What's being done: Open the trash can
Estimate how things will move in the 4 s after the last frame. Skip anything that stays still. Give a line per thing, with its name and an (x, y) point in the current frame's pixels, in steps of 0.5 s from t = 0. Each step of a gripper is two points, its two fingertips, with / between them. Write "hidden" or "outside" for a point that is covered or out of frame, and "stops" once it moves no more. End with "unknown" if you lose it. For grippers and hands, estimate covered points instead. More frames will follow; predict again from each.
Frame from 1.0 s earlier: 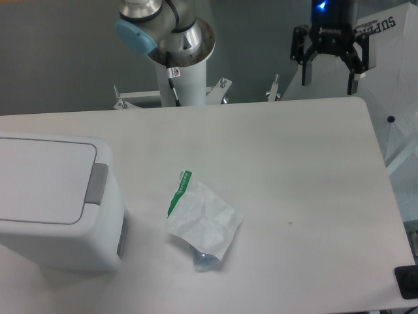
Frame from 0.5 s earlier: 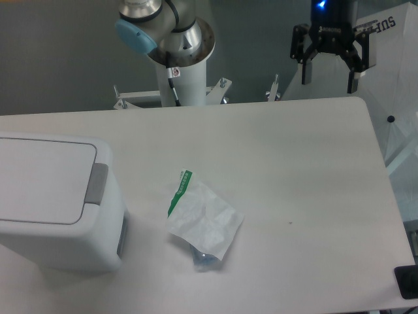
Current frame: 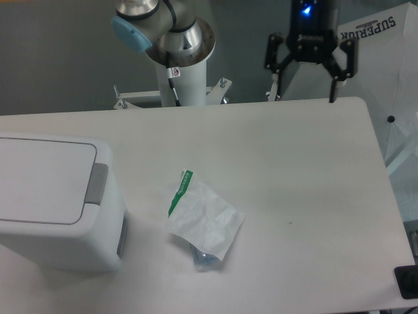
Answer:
gripper: (330, 101)/(282, 95) (279, 120)/(228, 115) (218, 142)/(167, 132) (171, 169)/(119, 157) (155, 181)/(105, 168) (148, 187)/(98, 172) (146, 195)/(97, 181) (148, 199)/(99, 184) (148, 199)/(99, 185)

